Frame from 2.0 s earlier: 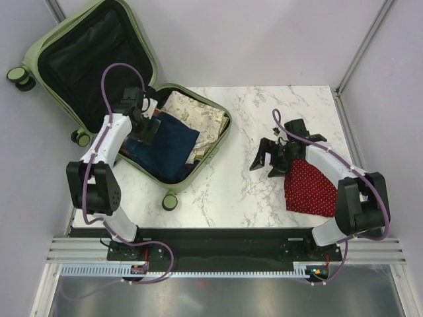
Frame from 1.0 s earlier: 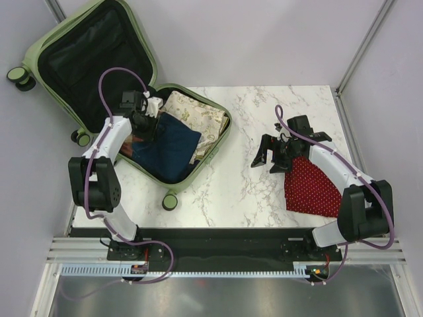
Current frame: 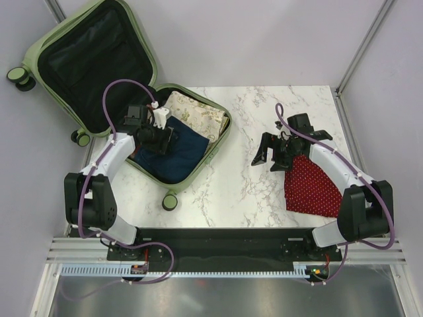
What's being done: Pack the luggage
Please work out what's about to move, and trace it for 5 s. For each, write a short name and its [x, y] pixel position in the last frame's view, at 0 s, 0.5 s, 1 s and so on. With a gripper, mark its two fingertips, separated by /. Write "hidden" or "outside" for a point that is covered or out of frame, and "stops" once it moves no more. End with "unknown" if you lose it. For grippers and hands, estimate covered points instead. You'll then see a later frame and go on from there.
red polka-dot cloth: [314, 186] [314, 186] [314, 186] [314, 186] [312, 185] [299, 182] [276, 181] [274, 180] [271, 180] stops
robot's left gripper: [157, 146]/[170, 151] [143, 112]/[164, 118] [181, 114]/[202, 121] [229, 141]/[248, 148] [226, 141]/[244, 149] [220, 140]/[238, 149] [219, 146]/[236, 155] [227, 160]/[242, 166] [234, 168]/[249, 172] [232, 175]/[247, 178] [230, 178]/[246, 180]
robot's right gripper: [253, 163]/[270, 169] [273, 144]/[293, 149] [317, 156]/[336, 169] [323, 174]/[341, 190] [326, 178]/[343, 193] [314, 175]/[332, 189] [286, 171]/[301, 187] [284, 170]/[300, 182] [284, 173]/[293, 179] stops

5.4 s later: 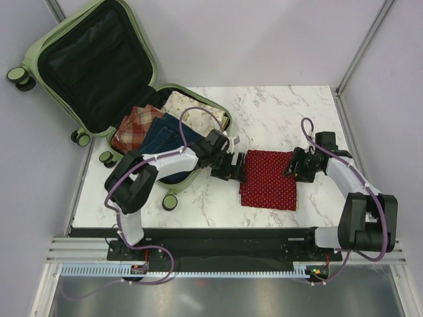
red polka-dot cloth: [268, 180] [268, 180] [268, 179] [268, 175] [268, 164] [255, 153] [211, 142] [196, 143] [186, 147] [178, 149] [178, 149]
robot's left gripper: [229, 179]/[244, 181] [228, 178]/[244, 181] [228, 178]/[243, 180] [233, 176]/[247, 179] [234, 179]/[248, 181] [215, 154]/[230, 154] [153, 127]/[171, 120] [127, 129]/[146, 119] [149, 121]/[167, 116] [157, 124]/[175, 122] [163, 126]/[181, 125]
robot's right gripper: [282, 174]/[294, 179] [281, 175]/[294, 180] [285, 177]/[290, 179] [284, 167]/[284, 167] [277, 157]/[277, 157] [268, 137]/[268, 137] [219, 126]/[219, 126] [174, 137]/[174, 137] [192, 134]/[192, 134] stops

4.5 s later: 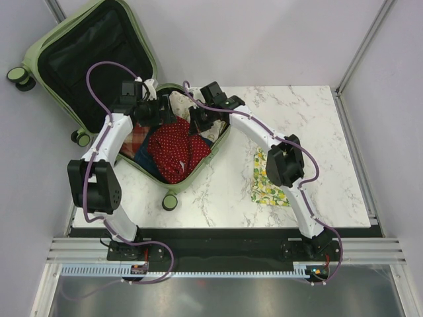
red polka-dot cloth: [178, 149] [178, 149] [178, 149] [178, 149] [178, 148] [178, 147] [179, 139] [180, 129] [178, 119] [175, 110] [173, 108]
robot's left gripper: [157, 123]/[175, 121] [163, 127]/[181, 125] [169, 119]/[185, 120] [174, 116]/[188, 118] [176, 120]/[186, 120] [184, 120]/[184, 120] [182, 108]/[182, 108] [180, 106]/[180, 106] [171, 99]/[171, 99] [163, 93]/[163, 93] [158, 85]/[167, 86]
robot's right gripper: [191, 133]/[191, 133] [192, 133]/[192, 133] [192, 128]/[192, 128] [193, 129]/[193, 129] [193, 129]/[193, 129] [192, 129]/[198, 126] [203, 125]/[220, 119] [215, 121]/[233, 116] [218, 126]/[237, 122] [216, 125]/[235, 121] [195, 130]/[212, 129]

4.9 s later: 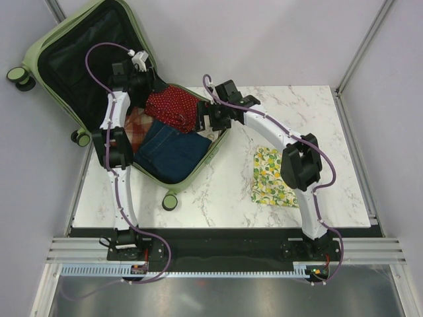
robot's left gripper: [159, 86]/[167, 86] [150, 85]/[163, 84] [145, 97]/[160, 94] [142, 111]/[157, 108] [149, 114]/[154, 112] [149, 105]/[149, 105] [144, 107]/[144, 107] [136, 103]/[148, 101] [143, 102]/[162, 101] [213, 133]/[231, 138] [254, 179]/[264, 183]
robot's right gripper: [196, 130]/[214, 129] [190, 124]/[206, 124] [186, 127]/[201, 127] [184, 133]/[199, 133] [185, 136]/[200, 136] [185, 136]/[200, 136] [185, 136]/[200, 135] [195, 134]/[211, 132] [267, 150]/[287, 154] [290, 172]/[309, 180] [291, 180]/[302, 184]

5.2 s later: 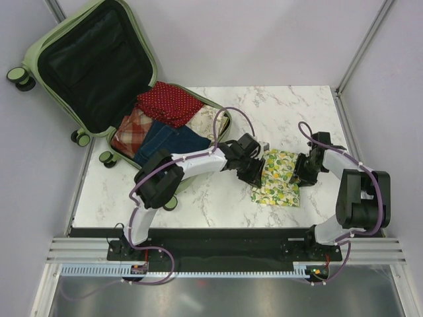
yellow lemon-print cloth: [277, 177] [269, 178] [267, 176] [264, 176] [261, 179] [261, 181] [261, 182] [252, 173] [236, 156] [220, 139] [211, 133]
robot's left gripper: [255, 185]/[260, 187] [252, 197]/[256, 198] [235, 190]/[251, 195] [235, 183]/[252, 183] [235, 186]/[252, 183] [237, 185]/[254, 180] [247, 184]/[247, 184] [251, 171]/[251, 171] [252, 148]/[252, 148] [216, 129]/[216, 129] [201, 123]/[201, 123]
robot's right gripper: [290, 181]/[299, 185] [278, 170]/[286, 173] [268, 165]/[284, 170] [273, 166]/[280, 168] [274, 173]/[281, 175] [272, 180]/[278, 182] [270, 181]/[277, 184] [270, 178]/[290, 184] [275, 176]/[295, 182] stops

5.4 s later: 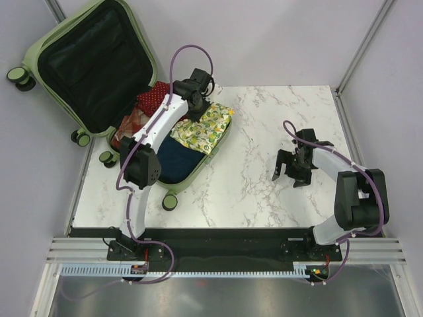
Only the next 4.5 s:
robot's left gripper: [193, 120]/[193, 120] [186, 120]/[186, 120] [192, 122]/[192, 122] [176, 112]/[190, 125] [165, 98]/[185, 110] [97, 81]/[127, 80] [28, 103]/[56, 88] [35, 97]/[56, 86] [46, 88]/[52, 85] [52, 89]/[52, 89]
robot's right gripper: [273, 179]/[293, 185] [273, 179]/[292, 186] [271, 180]/[291, 186] [270, 180]/[290, 186] [268, 178]/[288, 183] [263, 176]/[283, 181] [260, 176]/[280, 181] [254, 177]/[273, 180] [247, 178]/[267, 180] [246, 177]/[265, 180]

